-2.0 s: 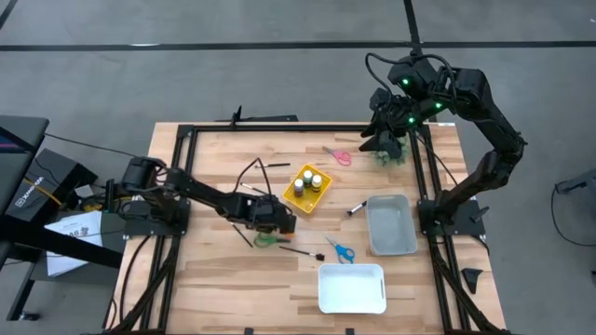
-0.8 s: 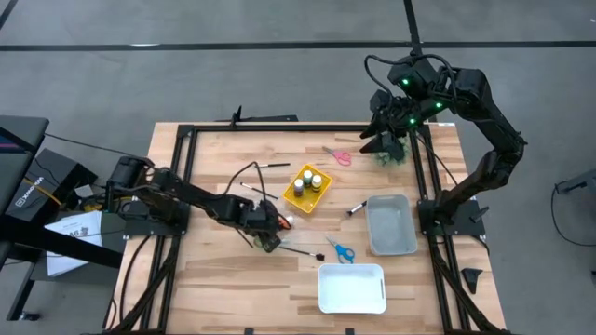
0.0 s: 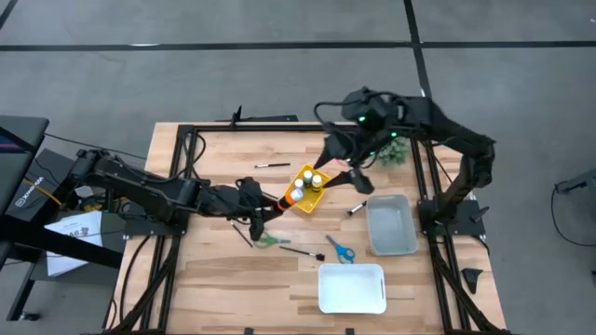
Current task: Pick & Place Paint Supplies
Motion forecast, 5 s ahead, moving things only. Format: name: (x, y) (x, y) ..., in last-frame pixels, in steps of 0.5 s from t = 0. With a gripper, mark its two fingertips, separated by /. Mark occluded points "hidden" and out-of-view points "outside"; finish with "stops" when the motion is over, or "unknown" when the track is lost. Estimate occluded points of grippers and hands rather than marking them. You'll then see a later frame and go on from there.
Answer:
orange paint bottle: (291, 199) (293, 192) (292, 180) (290, 173) (289, 171) (289, 170) (289, 172) (306, 166) hidden hidden hidden
robot's left gripper: (280, 204)/(282, 212) (288, 197)/(290, 206) (289, 186)/(291, 195) (288, 180)/(291, 188) (288, 178)/(291, 186) (288, 177)/(291, 186) (288, 178)/(291, 186) (284, 194)/(287, 207) (256, 178)/(261, 191) (245, 177)/(250, 189) (244, 179)/(249, 191)
robot's right gripper: (323, 187)/(315, 169) (303, 189)/(297, 172) (298, 180)/(292, 163) (296, 175)/(291, 158) (293, 174)/(288, 157) (292, 170)/(288, 157) (291, 168)/(289, 160) (302, 158)/(302, 150) (305, 177)/(307, 170) (307, 186)/(311, 181) (305, 185)/(310, 180)

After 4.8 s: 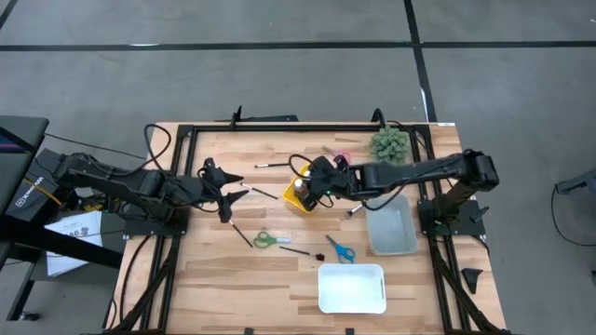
robot's right gripper: (305, 180)/(310, 175) (307, 192)/(311, 187) (308, 194)/(312, 189) (305, 196)/(309, 191) (303, 193)/(307, 188) (303, 194)/(306, 189) (303, 194)/(306, 189) (302, 194)/(309, 183) (308, 181)/(314, 171) (325, 153)/(332, 145) (329, 148)/(337, 141)

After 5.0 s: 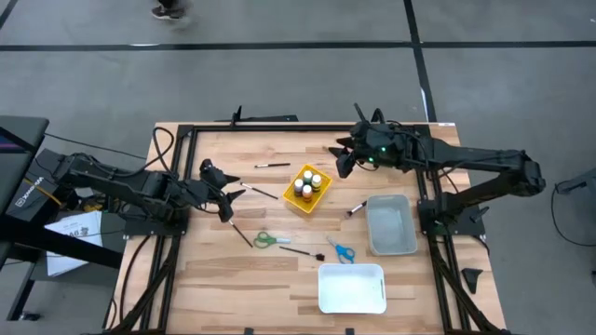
robot's left gripper: (240, 179)/(245, 190) (242, 186)/(246, 197) (241, 219)/(240, 229) (230, 226)/(227, 237) (235, 213)/(235, 225) (233, 209)/(234, 220) (221, 224)/(231, 225) (219, 218)/(229, 213) (225, 222)/(234, 215) (225, 219)/(231, 214) (227, 214)/(227, 214)
robot's right gripper: (329, 148)/(337, 141) (330, 145)/(337, 138) (326, 163)/(329, 155) (326, 173)/(328, 165) (324, 176)/(324, 168) stops

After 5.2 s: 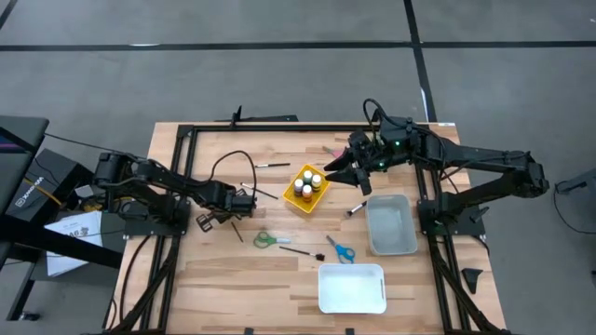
thin black paintbrush: (234, 226) (249, 207) (265, 187) (280, 167) (280, 167) (280, 170) (280, 172) (280, 175) (280, 171) (279, 167) (291, 167)
robot's left gripper: (227, 213)/(227, 213) (239, 196)/(239, 196) (274, 164)/(274, 164) (271, 145)/(271, 145) (272, 145)/(272, 145) (272, 147)/(272, 147) (273, 151)/(273, 151) (272, 153)/(272, 153) (271, 149)/(271, 149) (269, 144)/(269, 144) (280, 144)/(280, 144)
robot's right gripper: (325, 177)/(324, 169) (325, 176)/(324, 169) (324, 170)/(323, 162) (320, 165)/(319, 157) (299, 168)/(297, 161) (279, 175)/(276, 169) (288, 170)/(283, 163) (288, 170)/(284, 163) (284, 168)/(281, 160) stops

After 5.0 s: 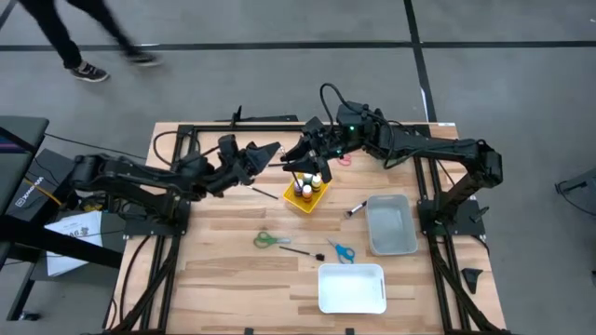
thin black paintbrush: (291, 167) (290, 165) (291, 165) (294, 156) (313, 170) (346, 198) (376, 217) (394, 219) (394, 221) (395, 224) (391, 226)
robot's left gripper: (280, 144)/(280, 144) (279, 142)/(279, 142) (280, 143)/(280, 143) (286, 160)/(285, 161) (277, 184)/(277, 186) (276, 178)/(277, 179) (276, 176)/(276, 178) (276, 173)/(276, 175) (273, 163)/(274, 164) stops
robot's right gripper: (283, 168)/(281, 160) (284, 169)/(282, 163) (284, 167)/(284, 166) (286, 157)/(286, 157) (301, 170)/(301, 169) (337, 206)/(337, 206) (371, 224)/(372, 224) (401, 218)/(401, 218) (397, 214)/(397, 214) (392, 223)/(392, 223) (386, 226)/(387, 226)

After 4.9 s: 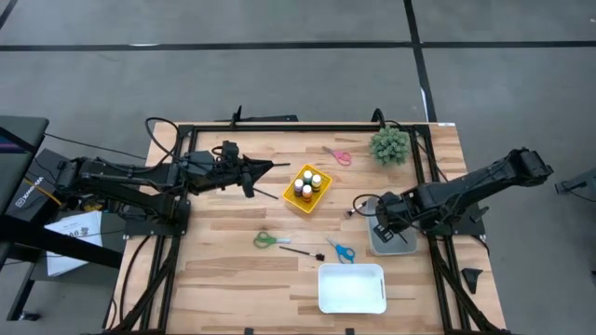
thin black paintbrush: (393, 225) (385, 228) (381, 234) stops
robot's left gripper: (273, 162)/(274, 164) (273, 162)/(274, 164) (273, 163)/(274, 164) (275, 179)/(275, 181) (267, 156)/(272, 164) (264, 165)/(266, 176) (259, 163)/(258, 173) (245, 174)/(243, 181) (244, 178)/(242, 185) (241, 183)/(239, 189) (242, 184)/(239, 190)
robot's right gripper: (388, 227)/(388, 226) (384, 225)/(386, 224) (384, 226)/(386, 224) (368, 218)/(370, 217) (368, 181)/(368, 180) (369, 174)/(369, 173) stops

